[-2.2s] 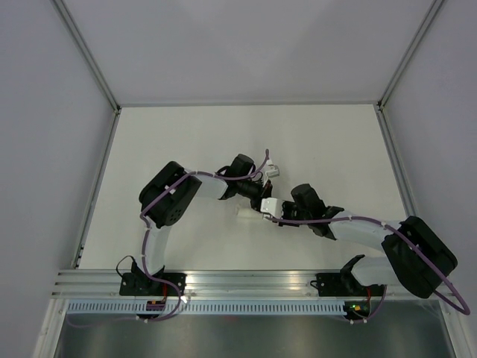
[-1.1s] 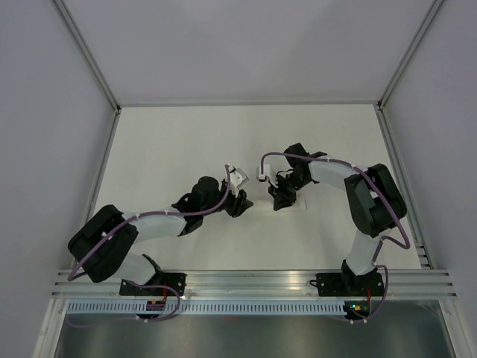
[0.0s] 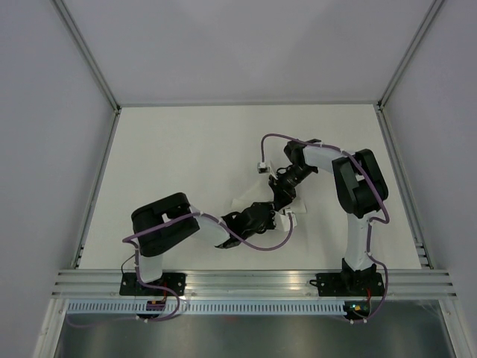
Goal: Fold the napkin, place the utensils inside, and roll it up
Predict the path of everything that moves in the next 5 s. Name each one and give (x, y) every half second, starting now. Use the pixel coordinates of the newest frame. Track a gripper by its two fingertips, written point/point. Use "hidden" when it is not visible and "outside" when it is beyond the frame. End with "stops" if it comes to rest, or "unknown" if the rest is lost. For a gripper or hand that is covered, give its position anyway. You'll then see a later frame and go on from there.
white cloth napkin: (270, 198) (272, 199) (276, 201) (280, 205) (277, 207) (276, 208) (273, 207) (274, 201) stops
robot's left gripper: (271, 202)/(274, 212) (276, 207)/(277, 212) (279, 209)/(280, 213) (282, 210)/(283, 214) (283, 212)/(283, 215) (282, 214)/(283, 216) (277, 209)/(280, 214) (258, 196)/(264, 202) (256, 194)/(266, 209) (267, 192)/(274, 215) (271, 199)/(273, 206)
robot's right gripper: (275, 211)/(275, 209) (278, 210)/(278, 209) (284, 210)/(285, 201) (299, 194)/(304, 181) (288, 222)/(291, 202) (286, 219)/(287, 208) (283, 214)/(284, 209) (284, 207)/(284, 204) stops

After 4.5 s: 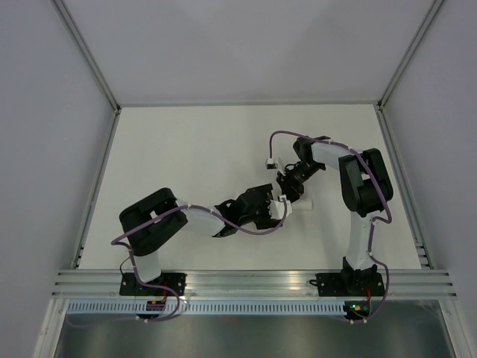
robot's left gripper: (267, 192)/(273, 214) (271, 199)/(273, 206) (274, 204)/(274, 204) (275, 204)/(275, 204) (275, 205)/(275, 205) (273, 212)/(273, 212) (272, 215)/(272, 215) (270, 212)/(271, 216) (255, 199)/(259, 204) (238, 177)/(246, 184) (252, 188)/(261, 202)
robot's right gripper: (282, 206)/(283, 204) (282, 206)/(283, 204) (283, 207)/(284, 202) (287, 195)/(292, 183) (295, 194)/(301, 179) (284, 216)/(286, 198) (283, 217)/(284, 204) (282, 215)/(282, 209) (282, 212)/(282, 207) stops

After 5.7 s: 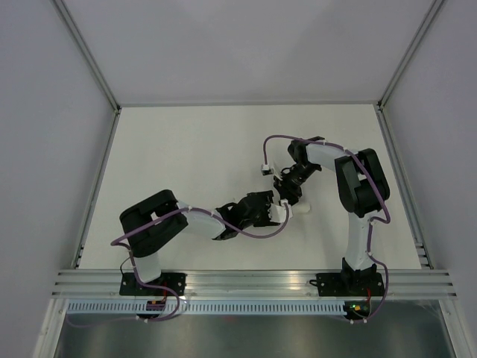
white cloth napkin: (273, 205) (273, 205) (274, 202) (275, 202) (276, 203) (276, 205) (274, 207) (272, 208) (270, 202) (269, 195) (267, 192)
robot's left gripper: (265, 195)/(269, 212) (269, 207)/(269, 207) (271, 206)/(271, 206) (271, 205)/(271, 205) (272, 205)/(272, 205) (273, 211)/(273, 211) (271, 214)/(271, 214) (266, 206)/(269, 211) (248, 174)/(254, 179) (229, 176)/(239, 178) (243, 186)/(253, 185)
robot's right gripper: (281, 210)/(281, 208) (282, 210)/(281, 207) (283, 210)/(285, 199) (297, 189)/(304, 175) (292, 209)/(297, 190) (282, 214)/(284, 195) (278, 215)/(278, 207) (276, 211)/(276, 206) (274, 206)/(275, 202) (271, 198)/(272, 194) (266, 194)/(268, 192)

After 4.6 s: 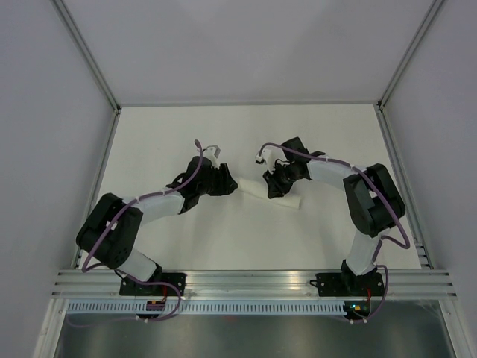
white cloth napkin: (268, 192) (266, 192) (264, 192) (262, 191) (258, 183) (253, 174) (253, 168) stops
robot's left gripper: (227, 185)/(237, 185) (245, 188)/(255, 186) (241, 185)/(252, 181) (243, 179)/(253, 176) (243, 169)/(252, 166) (246, 159)/(254, 158) (247, 155)/(256, 153) (248, 155)/(257, 154) (247, 154)/(258, 153) (248, 143)/(260, 142) (228, 139)/(240, 138)
robot's right gripper: (269, 196)/(271, 193) (266, 194)/(268, 191) (264, 192)/(266, 190) (261, 189)/(264, 188) (255, 184)/(258, 184) (251, 176)/(253, 176) (252, 170)/(254, 171) (251, 167)/(256, 170) (252, 166)/(258, 168) (253, 163)/(261, 165) (273, 155)/(283, 156)

